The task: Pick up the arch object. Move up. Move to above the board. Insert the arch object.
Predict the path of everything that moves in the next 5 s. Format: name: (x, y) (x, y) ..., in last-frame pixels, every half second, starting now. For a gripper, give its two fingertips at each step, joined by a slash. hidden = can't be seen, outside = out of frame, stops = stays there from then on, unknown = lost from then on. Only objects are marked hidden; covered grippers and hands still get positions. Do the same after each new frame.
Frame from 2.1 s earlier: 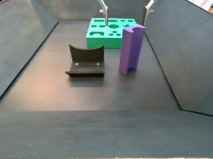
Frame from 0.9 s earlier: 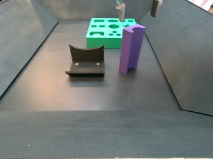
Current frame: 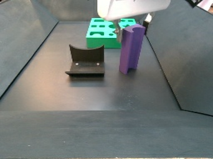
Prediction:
purple arch block: (132, 48) (132, 49) (135, 48) (134, 41) (130, 32) (127, 23) (123, 11) (122, 7) hidden hidden hidden
gripper: (121, 41)/(142, 34) (127, 38)/(136, 35) (129, 36)/(138, 33) (129, 36)/(139, 33) (132, 19)/(142, 17) outside outside outside outside stops

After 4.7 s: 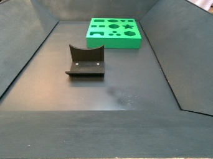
purple arch block: hidden hidden (120, 1) (115, 2) (111, 3) (104, 4) (98, 5) (96, 5) (99, 7) (99, 11) (98, 12)

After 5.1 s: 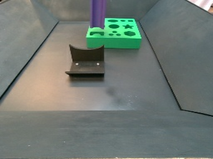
purple arch block: (98, 12) (94, 13) (95, 14) (96, 15) (97, 16) (98, 16) (96, 16) (95, 16) (95, 16) (98, 16) (99, 19)
gripper: outside outside outside outside (92, 0)/(102, 1) (93, 1)/(102, 2) (93, 1)/(103, 2) (91, 0)/(101, 1) (90, 1)/(99, 1) (93, 1)/(103, 2) (94, 8)/(103, 9)

